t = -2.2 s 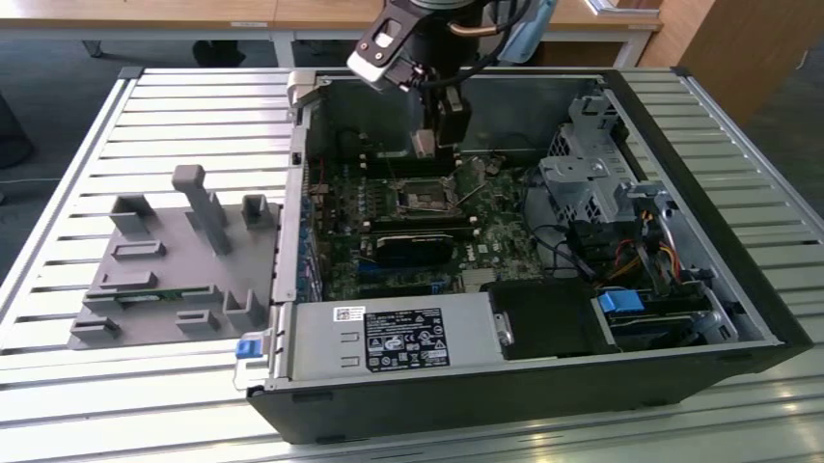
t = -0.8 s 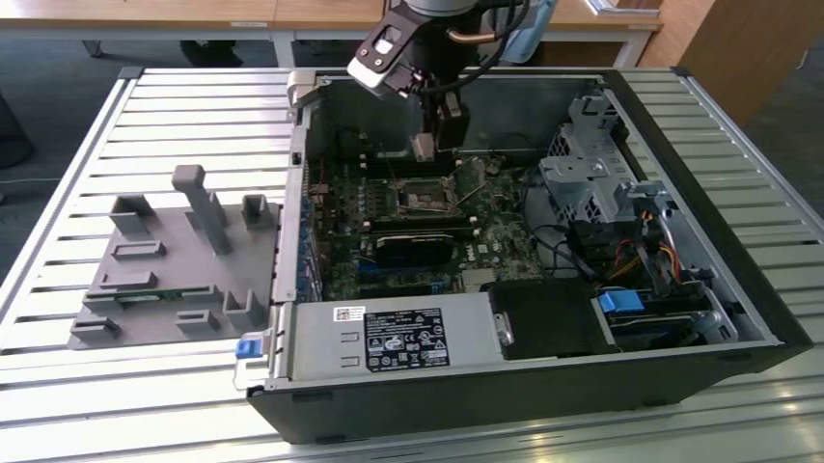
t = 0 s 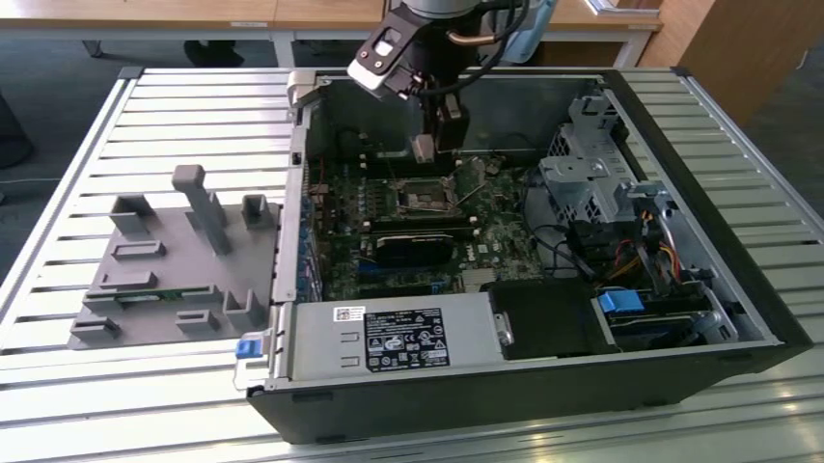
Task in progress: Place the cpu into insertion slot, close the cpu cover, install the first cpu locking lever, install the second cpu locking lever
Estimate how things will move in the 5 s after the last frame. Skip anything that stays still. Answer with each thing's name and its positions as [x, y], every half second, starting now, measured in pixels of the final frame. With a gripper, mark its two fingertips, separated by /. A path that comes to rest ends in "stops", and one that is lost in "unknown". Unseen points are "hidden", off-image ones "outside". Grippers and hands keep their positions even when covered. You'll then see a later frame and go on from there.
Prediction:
square silver CPU: [431, 148] [431, 149] [431, 151] [431, 152] [431, 154] [432, 156] [432, 158] [432, 160] [432, 162] stops
gripper: [440, 174]/[431, 149] [440, 175]/[431, 150] [440, 176]/[431, 150] [439, 177]/[431, 152] [439, 178]/[431, 153] [439, 180]/[431, 155] [438, 182]/[432, 157] [439, 186]/[434, 161] [440, 189]/[435, 164] stops

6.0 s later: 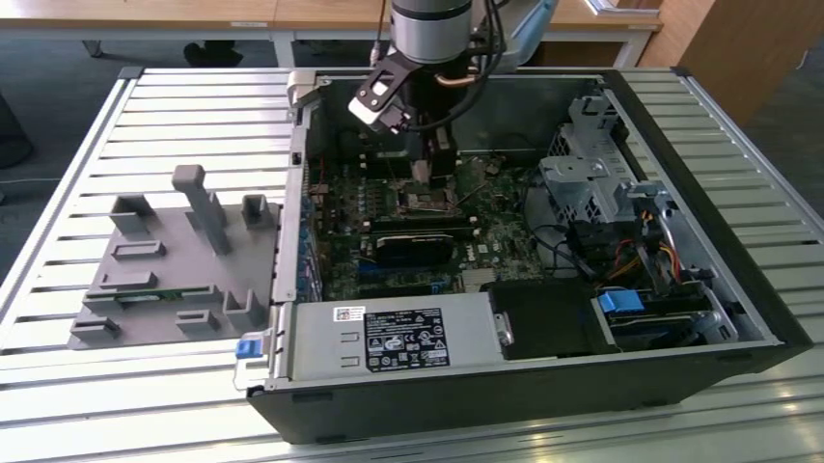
square silver CPU: [430, 171] [430, 174] [429, 177] [429, 179] [429, 182] [428, 184] [427, 186] [427, 189] stops
gripper: [436, 195]/[430, 172] [435, 198]/[429, 174] [434, 200]/[429, 176] [434, 203]/[428, 179] [433, 205]/[428, 181] [432, 207]/[427, 184] [431, 209]/[427, 186] stops

